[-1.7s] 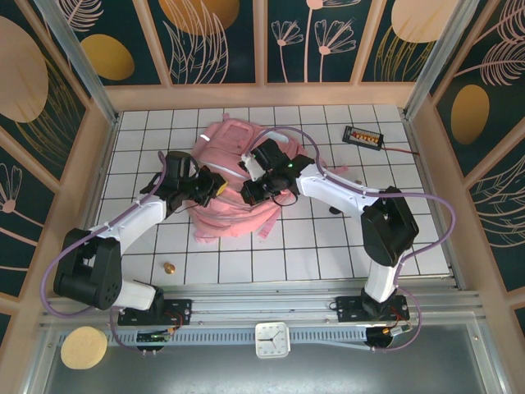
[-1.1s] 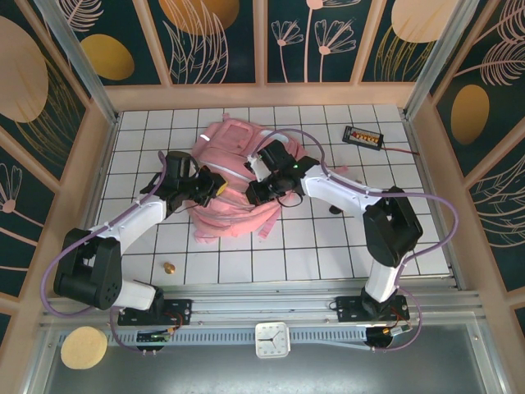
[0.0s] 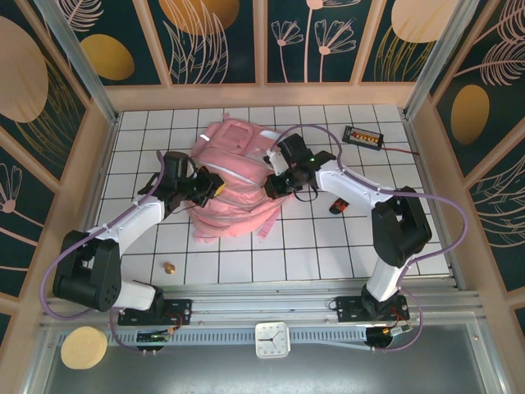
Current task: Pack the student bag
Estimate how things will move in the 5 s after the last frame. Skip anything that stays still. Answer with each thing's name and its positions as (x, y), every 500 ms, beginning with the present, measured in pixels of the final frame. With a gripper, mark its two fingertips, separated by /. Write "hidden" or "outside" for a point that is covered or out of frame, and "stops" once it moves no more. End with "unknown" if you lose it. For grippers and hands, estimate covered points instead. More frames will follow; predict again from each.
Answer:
robot's left gripper: (223, 184)/(223, 184) (224, 184)/(224, 183) (222, 184)/(222, 184) (225, 183)/(225, 183) (226, 181)/(226, 180) (227, 182)/(227, 182) (232, 182)/(233, 181) (236, 184)/(241, 173) (226, 187)/(240, 169) (216, 167)/(234, 152) (181, 143)/(205, 134)
robot's right gripper: (268, 192)/(268, 192) (270, 186)/(271, 186) (275, 167)/(294, 161) (305, 130)/(328, 129) (304, 161)/(320, 173) (282, 185)/(289, 195) (286, 171)/(288, 174) (299, 157)/(306, 166) (306, 147)/(315, 156) (313, 127)/(333, 138) (333, 126)/(362, 121)

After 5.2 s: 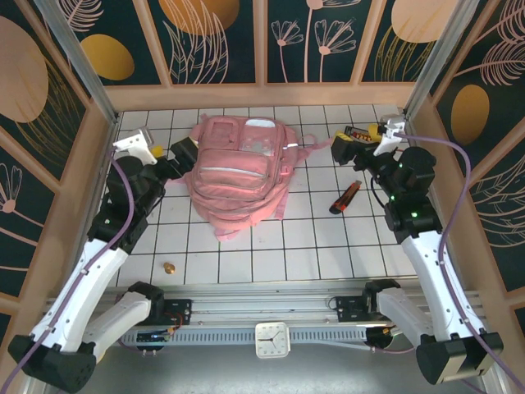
robot's left gripper: (162, 147)/(189, 138) (138, 171)/(168, 159) (132, 186)/(163, 173) (129, 201)/(158, 186) (128, 197)/(157, 184) (132, 186)/(160, 176) (140, 179)/(169, 174) stops
robot's right gripper: (337, 133)/(368, 127) (342, 153)/(373, 152) (376, 168)/(404, 177) (366, 176)/(390, 185) (357, 170)/(381, 176) (352, 169)/(377, 172) (350, 169)/(375, 172) (347, 169)/(372, 170) (346, 179)/(372, 179) (350, 179)/(377, 180) (353, 175)/(380, 177)

